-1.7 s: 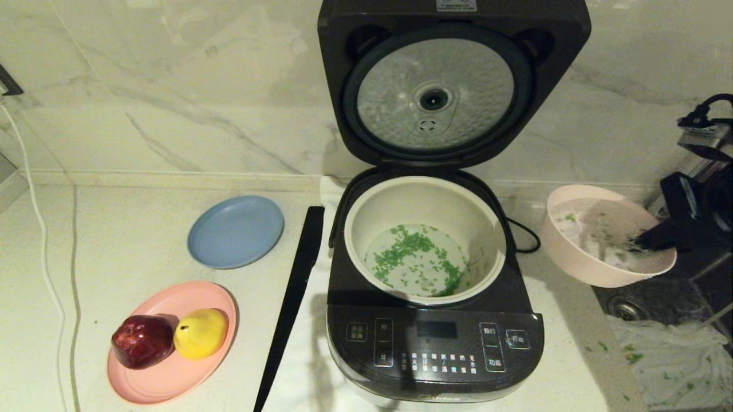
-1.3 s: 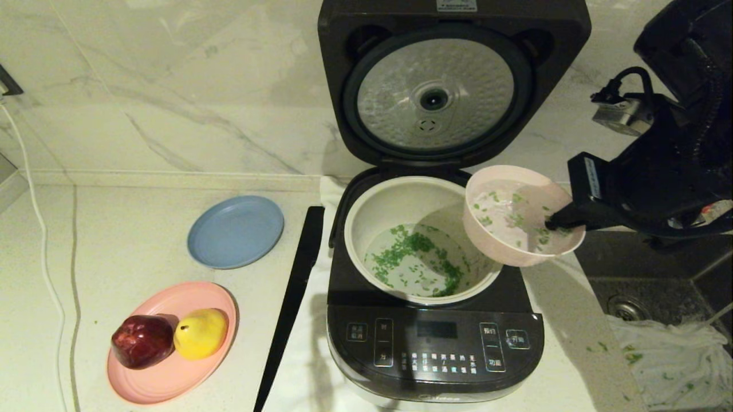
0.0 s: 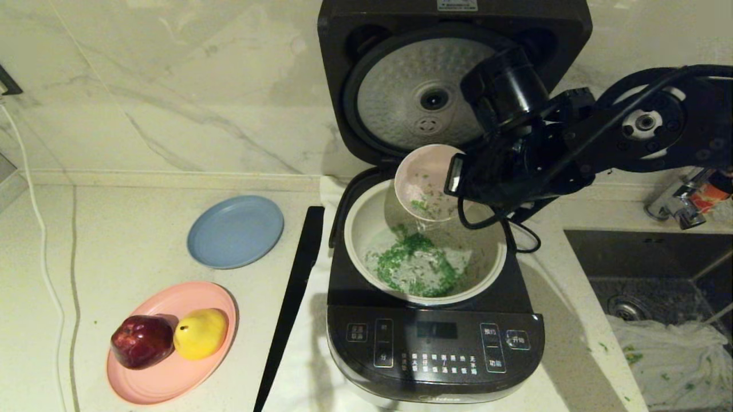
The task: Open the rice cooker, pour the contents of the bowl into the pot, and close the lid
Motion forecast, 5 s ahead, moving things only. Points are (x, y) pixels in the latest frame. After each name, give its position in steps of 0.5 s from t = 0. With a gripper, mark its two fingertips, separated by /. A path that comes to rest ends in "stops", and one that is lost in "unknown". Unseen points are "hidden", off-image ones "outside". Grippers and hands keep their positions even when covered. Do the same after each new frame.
pink bowl: (438, 184) (432, 185) (428, 176) (433, 152) (421, 165) (424, 181) (456, 180) (494, 174) (532, 168) (621, 288) (629, 371)
right gripper: (450, 191)/(455, 196) (442, 192)/(446, 196) (435, 187)/(440, 191) (442, 167)/(446, 172) (432, 182)/(437, 187) (437, 197)/(442, 202) (474, 190)/(478, 195) (517, 178)/(522, 184) (561, 165)/(566, 172) (645, 287)/(649, 294) (654, 381)/(657, 388)

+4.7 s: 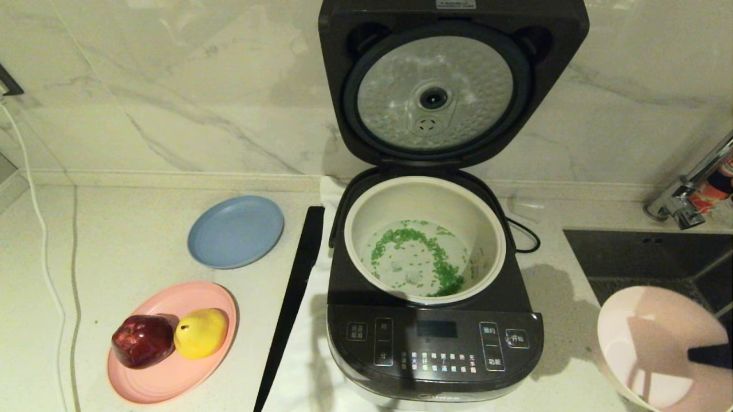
pink bowl: (667, 353) (598, 385) (561, 375) (552, 377) stops
right gripper: (687, 354)/(691, 360) (626, 401)/(630, 408) (589, 390)/(592, 397) (574, 372)/(587, 381) (636, 334)/(652, 343) outside outside (681, 278)/(693, 286) (668, 256)/(680, 265) (660, 232)/(671, 240) (649, 221)/(658, 227)

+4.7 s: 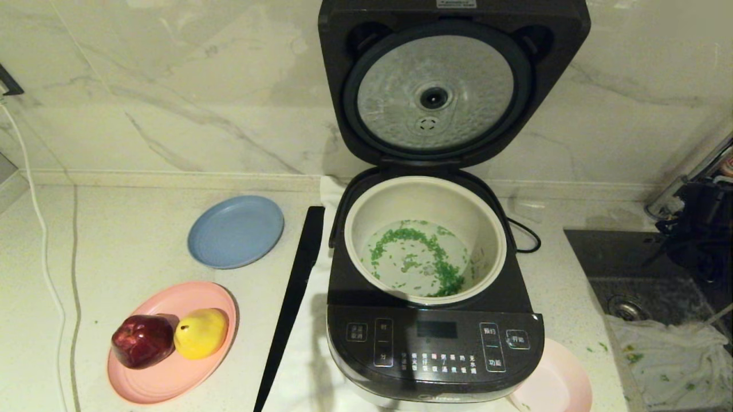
black rice cooker lid: (444, 76) (444, 76) (444, 76) (444, 76) (444, 76) (444, 76) (444, 76) (444, 76) (443, 76) (436, 83) (441, 93)
right gripper: (656, 224)/(667, 231) (643, 219)/(650, 224) (636, 208)/(641, 212) (628, 196)/(633, 200) (623, 173)/(626, 178) (618, 97)/(621, 102) (585, 55)/(586, 59) (555, 54)/(556, 58) (535, 55)/(536, 59) (531, 67)/(533, 72) (541, 84)/(542, 89)

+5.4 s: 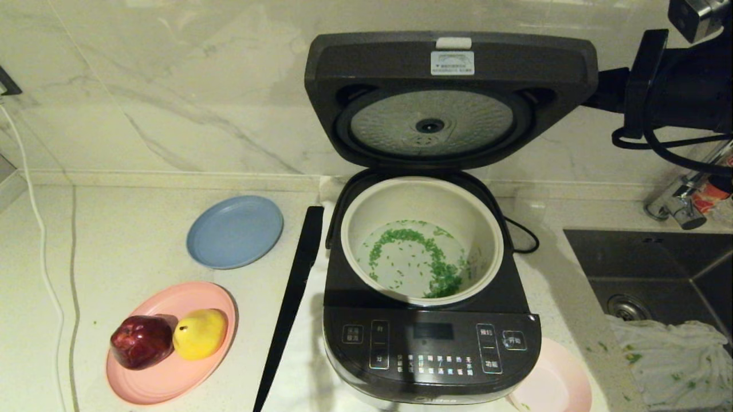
black rice cooker lid: (443, 98) (443, 99) (443, 99) (444, 100) (445, 100) (446, 100) (446, 103) (442, 150) (433, 223) (428, 233) (426, 236)
right gripper: (557, 90)/(558, 95) (559, 122)/(560, 127) (562, 153)/(562, 159) (565, 152)/(565, 157) (557, 104)/(558, 109) (533, 83)/(534, 88) (521, 88)/(522, 93) (506, 131)/(507, 135) (484, 196)/(484, 200) (483, 240)/(483, 246) (505, 262)/(505, 267)

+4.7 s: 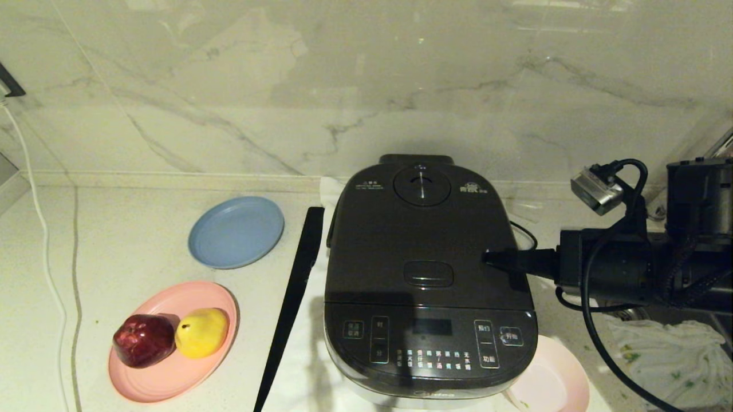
right gripper: (482, 255)/(482, 261) (516, 265)/(516, 271) (566, 300)/(566, 305) (541, 327)/(541, 333) (514, 339)/(514, 344) (504, 334)/(504, 340) (496, 326)/(496, 332) (495, 312)/(495, 318) (493, 298)/(493, 304) (493, 291)/(493, 296) outside

